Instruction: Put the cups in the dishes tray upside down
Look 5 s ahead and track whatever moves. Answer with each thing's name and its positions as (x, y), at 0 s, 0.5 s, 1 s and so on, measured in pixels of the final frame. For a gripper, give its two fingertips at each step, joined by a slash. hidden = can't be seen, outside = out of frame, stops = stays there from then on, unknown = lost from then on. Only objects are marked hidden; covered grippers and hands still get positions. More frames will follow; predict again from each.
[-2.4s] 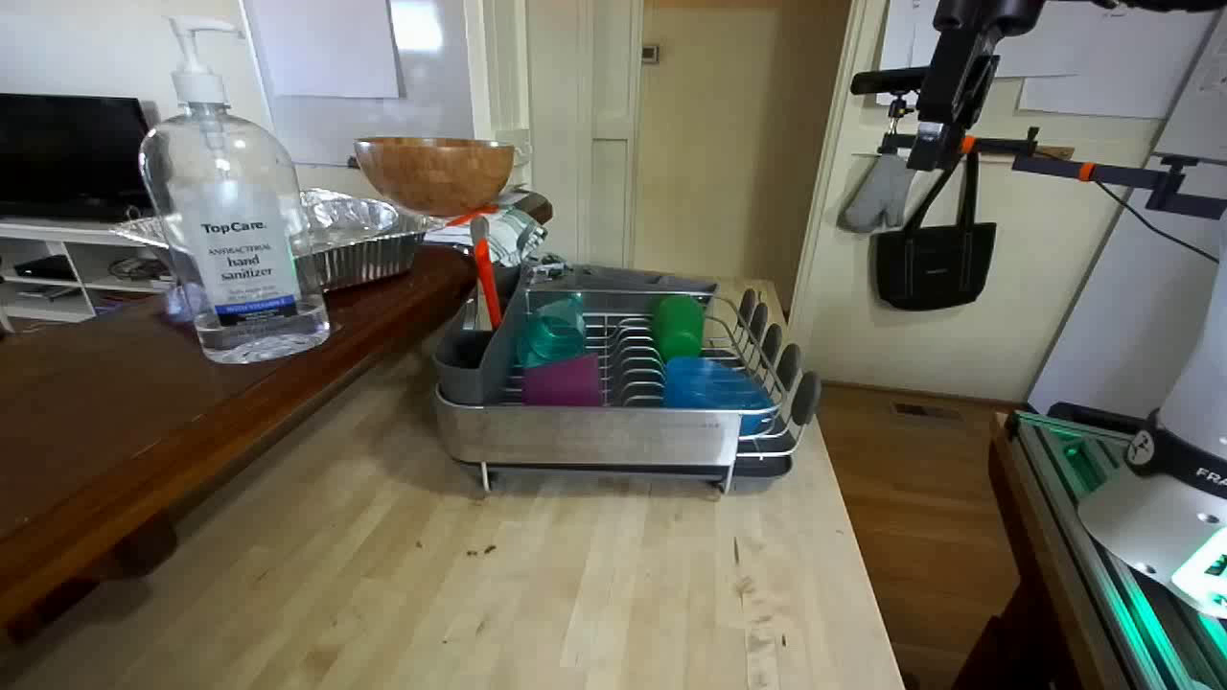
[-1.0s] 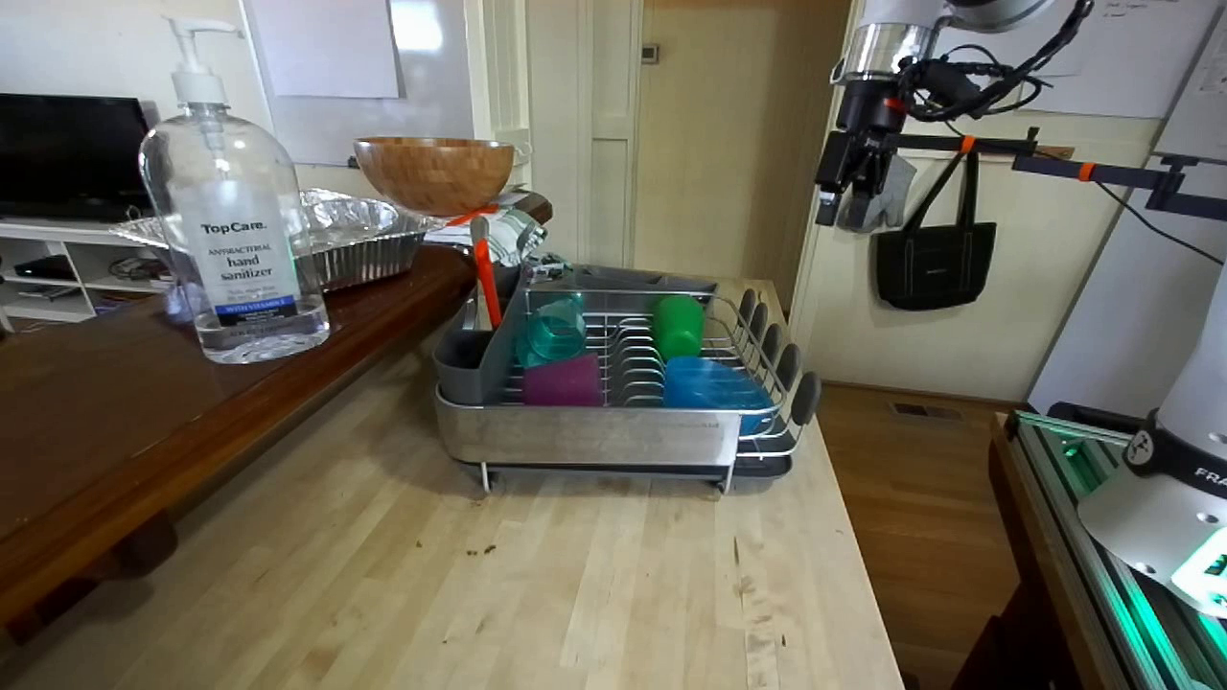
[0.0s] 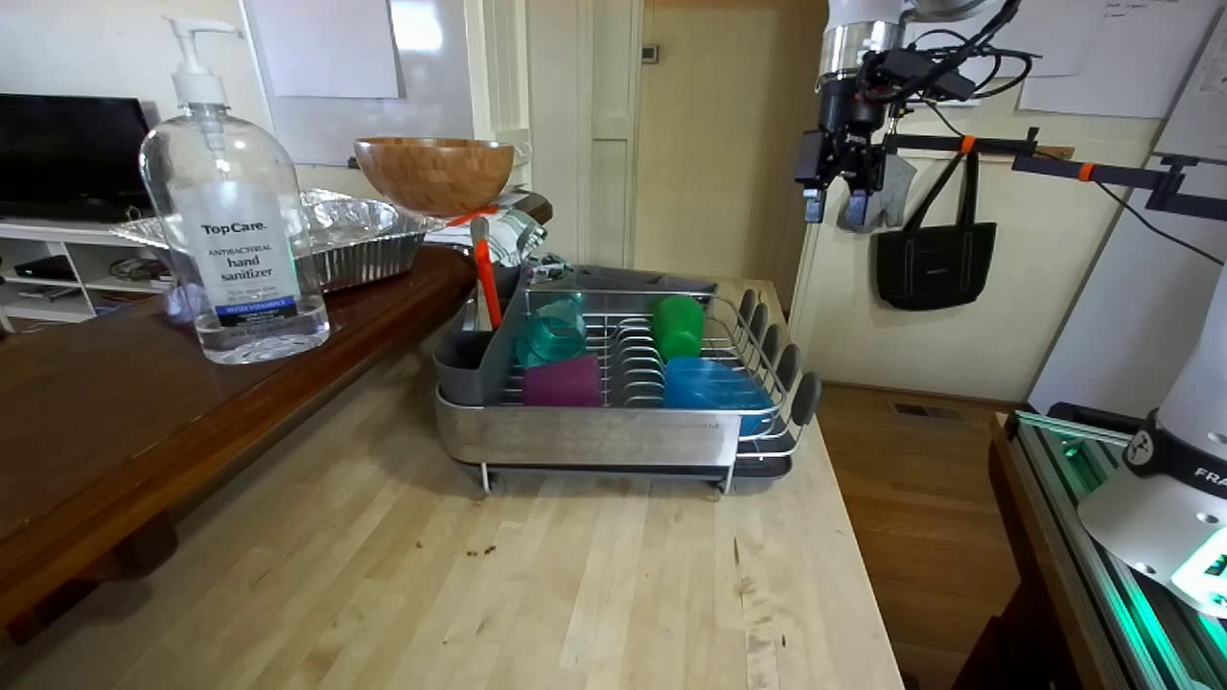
gripper: (853, 226)/(815, 225) (838, 200)/(784, 202) (847, 206)/(782, 210) (807, 234)/(729, 240) (758, 268)/(689, 267) (744, 266)/(676, 264) (726, 298)/(657, 296) (719, 326)/(654, 324) (714, 337)/(651, 334) (713, 344)/(653, 343) (705, 344)/(661, 342)

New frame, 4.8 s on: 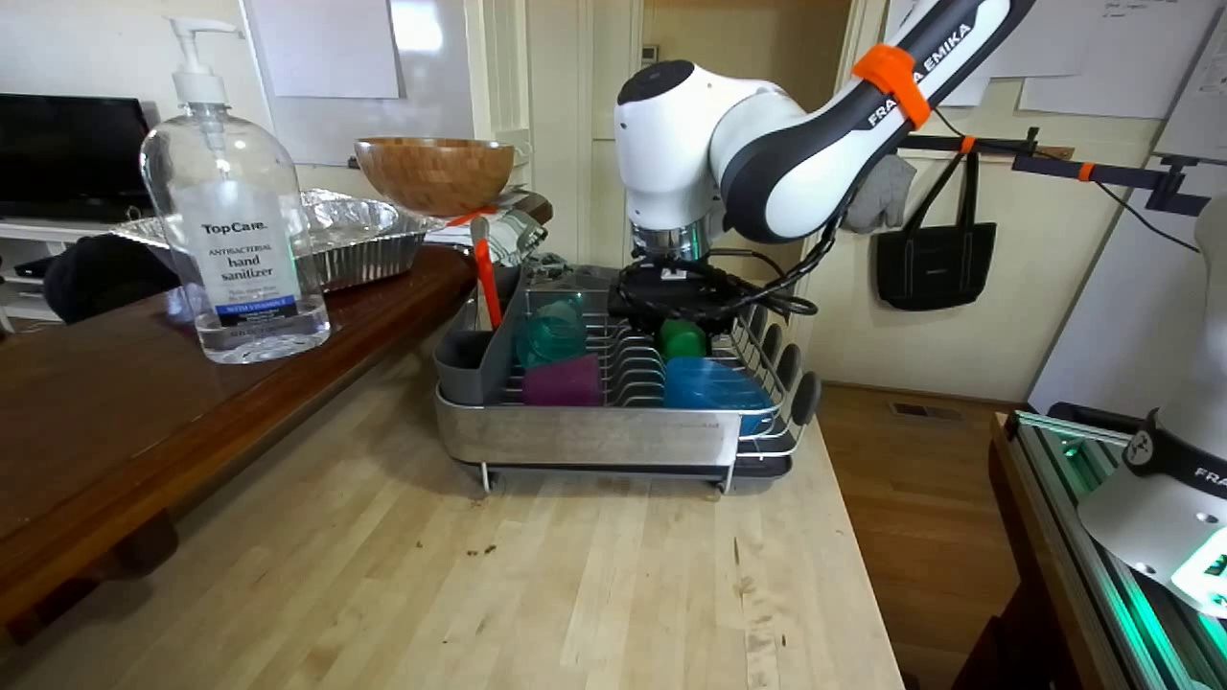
green plastic cup: (681, 335) (680, 315) (689, 304) (669, 309) (675, 322) (684, 327) (701, 333) stops
gripper: (705, 349)/(661, 348) (702, 329)/(657, 323) (713, 318)/(669, 304) (692, 314)/(650, 292) (705, 321)/(663, 298) (713, 321)/(671, 301) (728, 325)/(690, 311) (714, 318)/(677, 306) (734, 303)/(686, 289) (738, 278)/(686, 250) (721, 267)/(672, 229)

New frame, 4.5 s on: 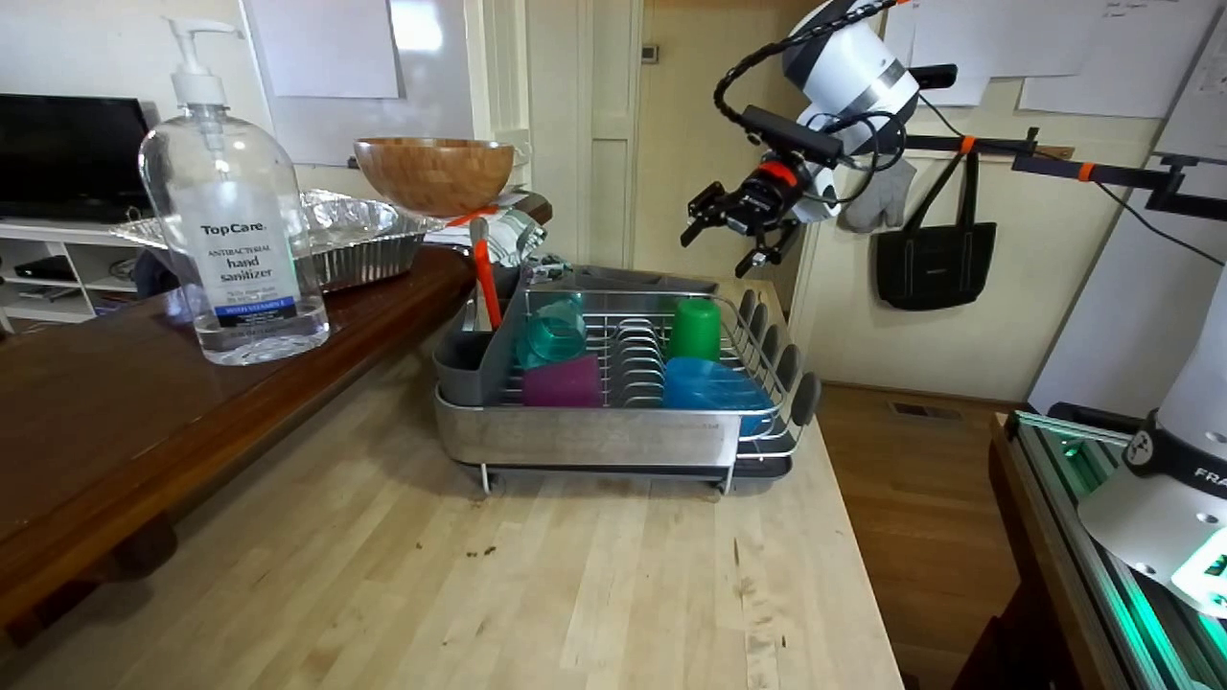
gripper: (737, 277)/(686, 248) (721, 266)/(672, 229) (724, 271)/(672, 235) (685, 241)/(637, 202) (668, 249)/(617, 209) (644, 258)/(590, 222) (620, 281)/(564, 252) (612, 309)/(555, 284) (598, 312)/(544, 288) (577, 289)/(523, 264) (582, 297)/(526, 273)

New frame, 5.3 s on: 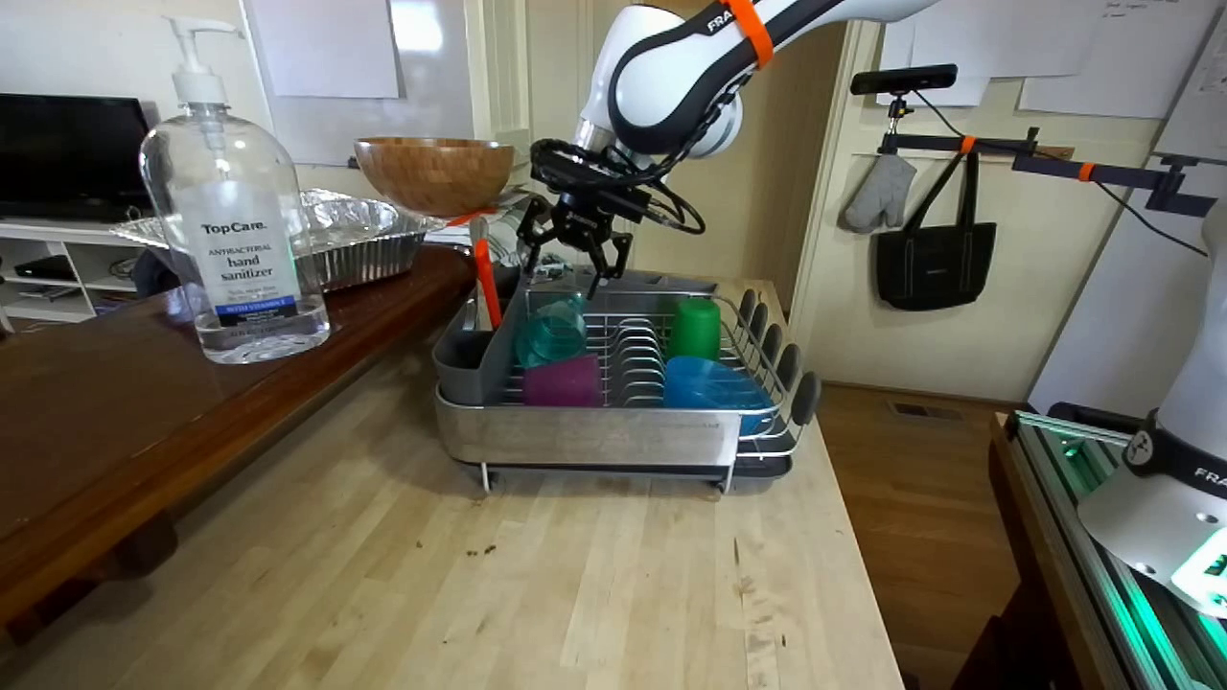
translucent teal cup: (552, 335) (552, 335) (552, 335) (552, 335) (552, 335) (552, 335) (554, 334) (555, 337) (557, 334) (567, 315) (583, 288)
gripper: (588, 297)/(532, 274) (602, 308)/(544, 289) (600, 300)/(543, 283) (589, 303)/(532, 287) (588, 306)/(530, 293) (584, 310)/(526, 294) (587, 328)/(532, 306) (597, 351)/(543, 330) (602, 343)/(550, 320) (594, 334)/(555, 316) (590, 306)/(550, 287)

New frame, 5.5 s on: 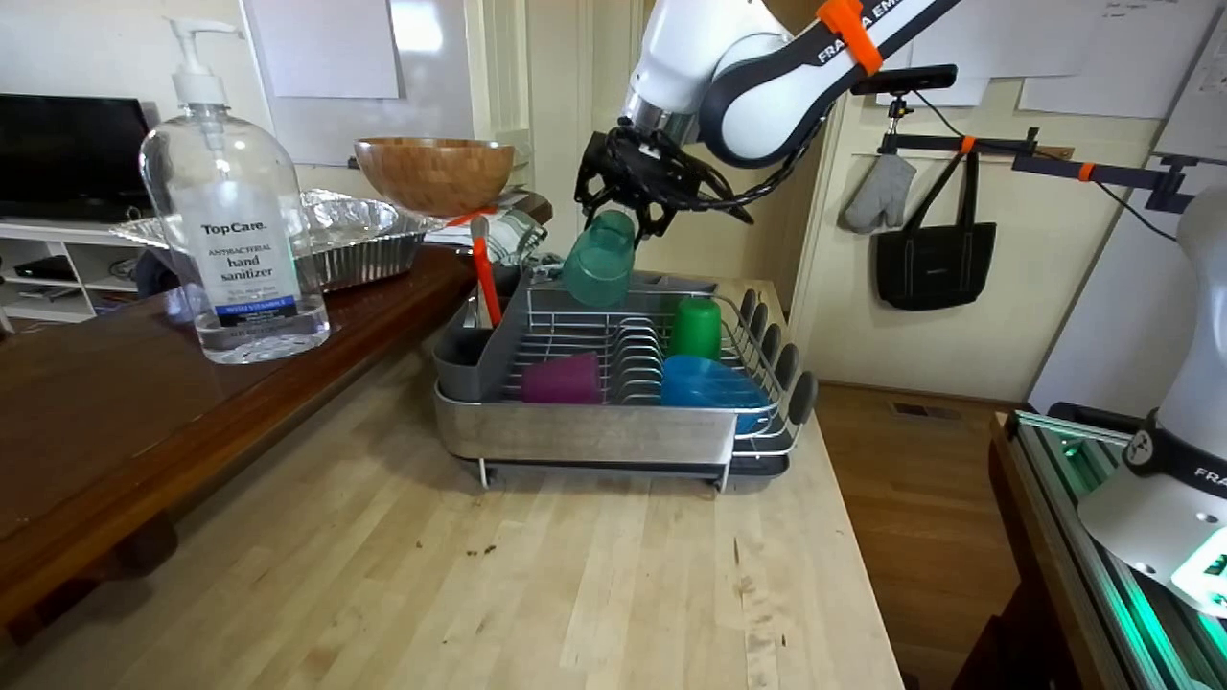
translucent teal cup: (600, 259) (610, 242) (619, 225) (609, 221) (586, 226) (564, 230) (571, 252) (586, 273) (592, 284) (597, 294) (581, 298)
gripper: (630, 247)/(589, 230) (647, 200)/(605, 184) (669, 175)/(627, 159) (672, 175)/(629, 160) (651, 169)/(607, 156) (600, 170)/(553, 156) (603, 195)/(555, 184) (621, 223)/(574, 217) (621, 225)/(574, 219) (635, 229)/(590, 224) (638, 216)/(594, 209)

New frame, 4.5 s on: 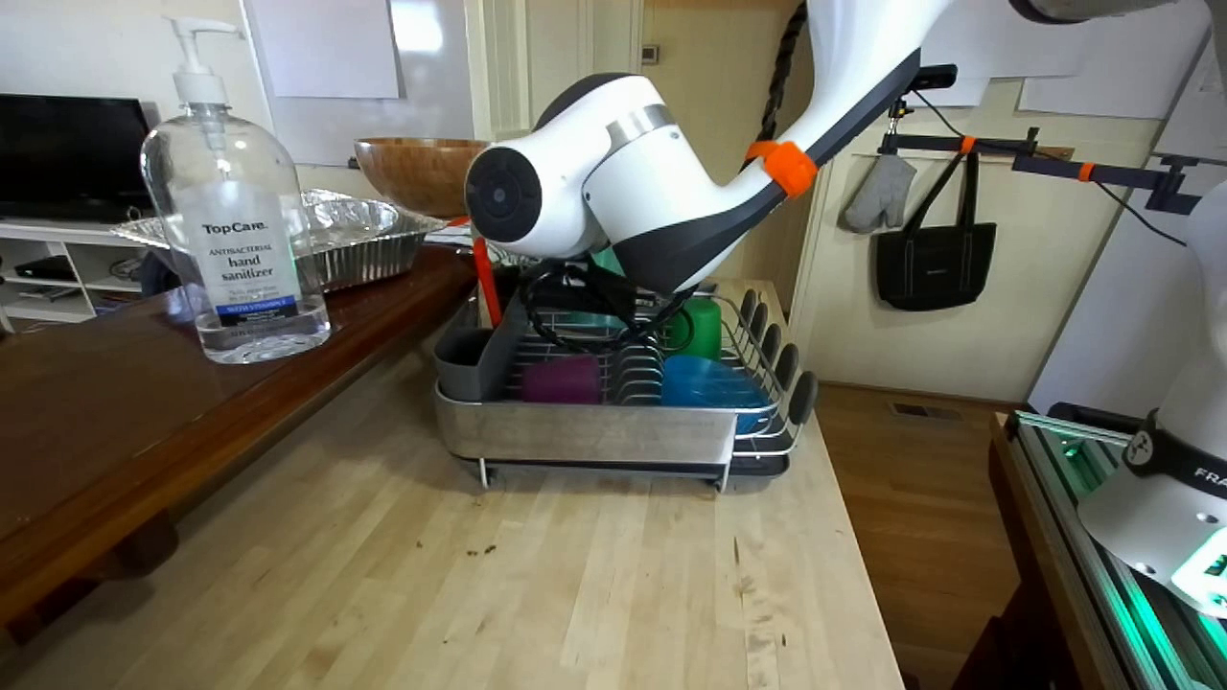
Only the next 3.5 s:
translucent teal cup: (598, 293) (582, 297) (571, 301) stops
gripper: (634, 229)/(589, 224) (640, 216)/(595, 210) (600, 206)/(553, 199) (587, 221)/(540, 212) (592, 233)/(547, 222) (596, 241)/(537, 228) (616, 231)/(557, 213) (665, 191)/(612, 154)

